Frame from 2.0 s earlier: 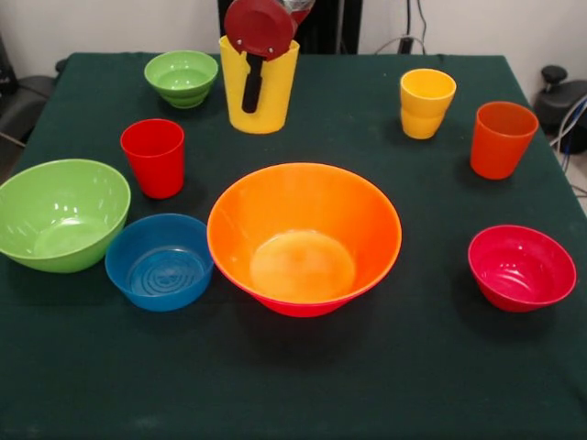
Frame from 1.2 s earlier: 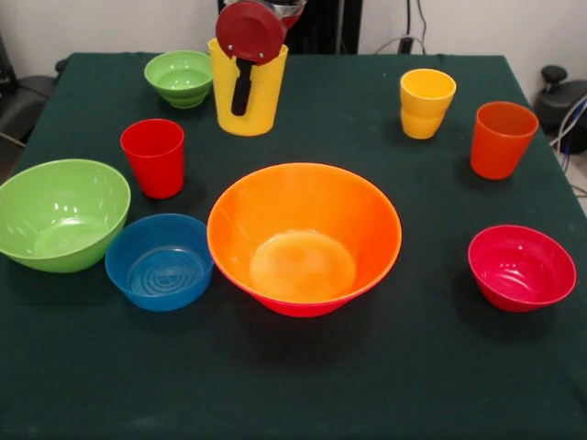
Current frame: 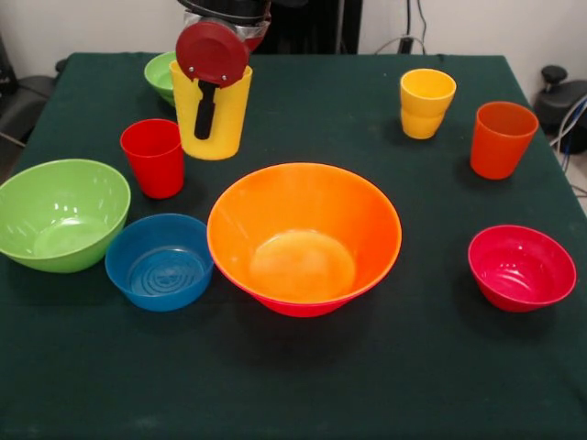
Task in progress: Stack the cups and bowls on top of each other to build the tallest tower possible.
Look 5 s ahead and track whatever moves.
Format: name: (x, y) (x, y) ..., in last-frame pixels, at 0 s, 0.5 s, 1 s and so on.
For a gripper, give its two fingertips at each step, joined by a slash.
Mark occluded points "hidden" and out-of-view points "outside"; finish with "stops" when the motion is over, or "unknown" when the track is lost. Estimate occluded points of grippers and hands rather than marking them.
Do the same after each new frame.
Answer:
tall yellow cup: (211, 109) (227, 130) (231, 137) (231, 141) (238, 147) (242, 150) (247, 153) (254, 164) (262, 170) (273, 182) (275, 191)
robot gripper: (201, 137)/(204, 131) (219, 160)/(221, 153) (225, 169)/(227, 161) (225, 173)/(227, 166) (232, 180)/(234, 173) (238, 183)/(239, 176) (242, 187)/(244, 180) (250, 198)/(252, 191) (260, 204)/(261, 197) (273, 217)/(275, 210) (275, 227)/(277, 219)

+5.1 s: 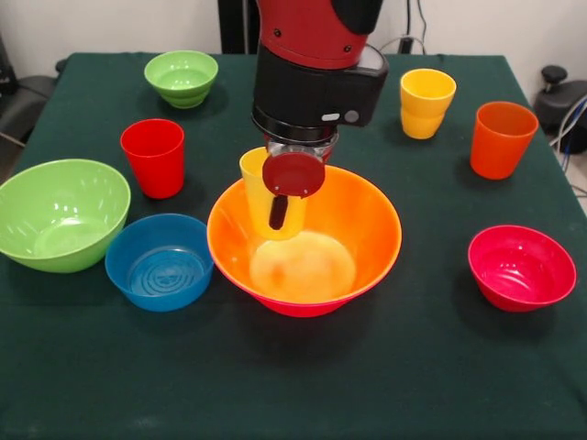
tall yellow cup: (274, 192) (271, 194) (272, 200) (271, 202) (268, 202) (260, 202) (258, 203) (258, 203) (261, 204) (265, 205) (266, 206)
robot gripper: (275, 228)/(277, 221) (271, 229)/(272, 222) (272, 236)/(274, 229) (271, 237)/(273, 230) (268, 237)/(269, 230) (257, 237)/(260, 230) (253, 237)/(255, 230) (256, 238)/(258, 230) (260, 239)/(262, 232) (265, 241)/(267, 234) (266, 241)/(268, 234)

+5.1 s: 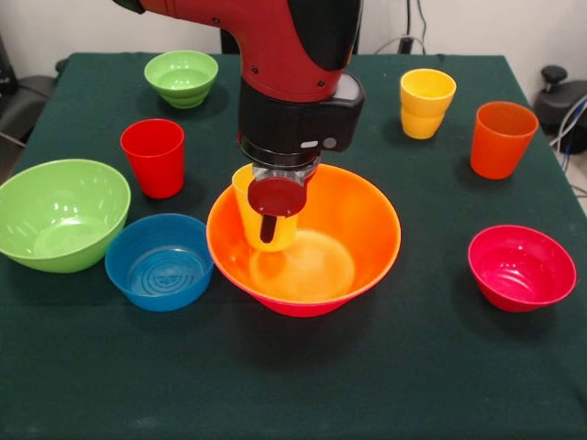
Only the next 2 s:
tall yellow cup: (266, 206) (269, 206) (274, 205) (280, 195) (278, 184)
robot gripper: (266, 241)/(268, 234) (269, 242)/(271, 235) (274, 240)/(276, 232) (281, 229)/(283, 222) (279, 219)/(281, 212)

